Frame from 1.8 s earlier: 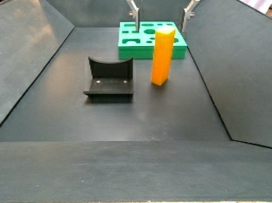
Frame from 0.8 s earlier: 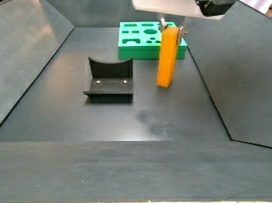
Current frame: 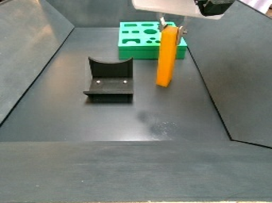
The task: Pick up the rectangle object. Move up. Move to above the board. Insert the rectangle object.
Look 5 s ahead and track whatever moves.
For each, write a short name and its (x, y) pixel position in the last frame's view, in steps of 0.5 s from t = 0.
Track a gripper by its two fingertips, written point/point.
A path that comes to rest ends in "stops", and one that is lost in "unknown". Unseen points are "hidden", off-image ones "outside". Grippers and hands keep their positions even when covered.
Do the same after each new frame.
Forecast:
orange rectangular block: (167, 56) (168, 45) (174, 33) (177, 24) (180, 15) (176, 8) (163, 3) (155, 0) hidden hidden (147, 7)
gripper: (163, 41)/(177, 43) (163, 30)/(177, 33) (169, 14)/(185, 17) outside outside outside outside outside outside outside outside

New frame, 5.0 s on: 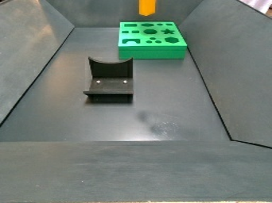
orange rectangular block: (147, 7) (147, 9) (146, 10) (140, 9) (135, 8) (131, 8) (131, 10) (130, 12) (131, 12) stops
gripper: outside outside outside outside outside outside outside outside outside outside (133, 2)/(134, 5)

